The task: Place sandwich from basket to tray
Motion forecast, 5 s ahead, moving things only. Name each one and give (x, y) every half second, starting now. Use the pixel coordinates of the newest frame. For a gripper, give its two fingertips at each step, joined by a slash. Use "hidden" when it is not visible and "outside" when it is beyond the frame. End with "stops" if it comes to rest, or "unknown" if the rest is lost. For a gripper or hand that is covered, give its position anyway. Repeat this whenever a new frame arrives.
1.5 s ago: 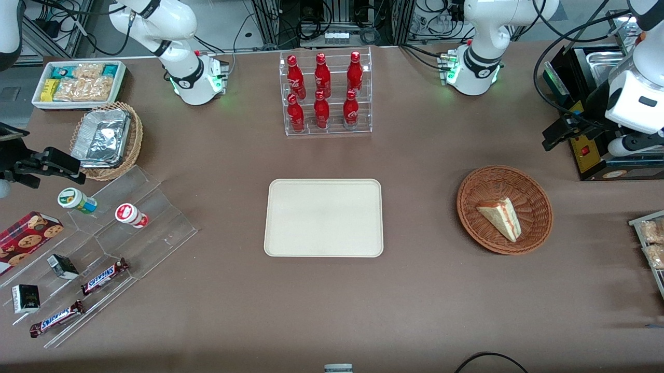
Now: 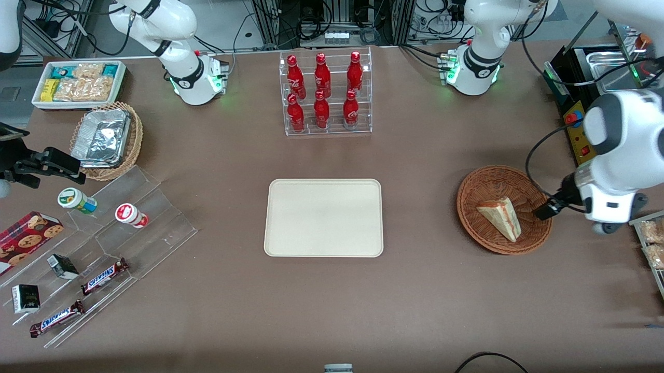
triangular sandwich: (501, 218) (501, 218) (501, 218) (501, 218) (505, 222) (484, 213) (426, 208) (379, 212) (361, 222) stops
gripper: (536, 213)/(560, 193) (504, 213)/(523, 193) (495, 210)/(514, 192) (495, 211)/(512, 194) (504, 212)/(509, 206) (485, 198)/(490, 194) (425, 185)/(430, 183) (378, 190)/(383, 189) (361, 204)/(365, 203) (358, 208)/(362, 207) (356, 210)/(367, 209)

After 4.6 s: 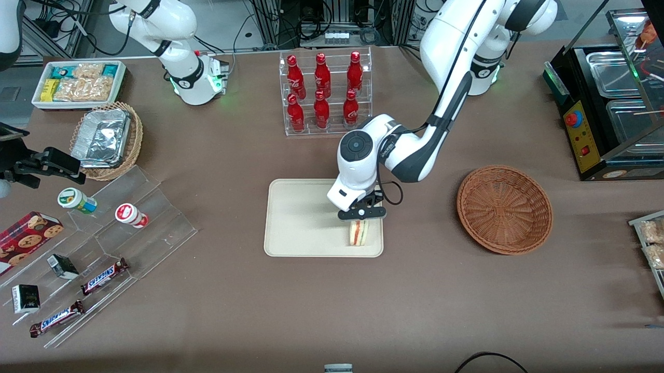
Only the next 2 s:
gripper: (359, 208)/(363, 208) (353, 210)/(369, 209) (344, 213)/(374, 208) (369, 195)/(403, 187) (433, 181)/(470, 168)

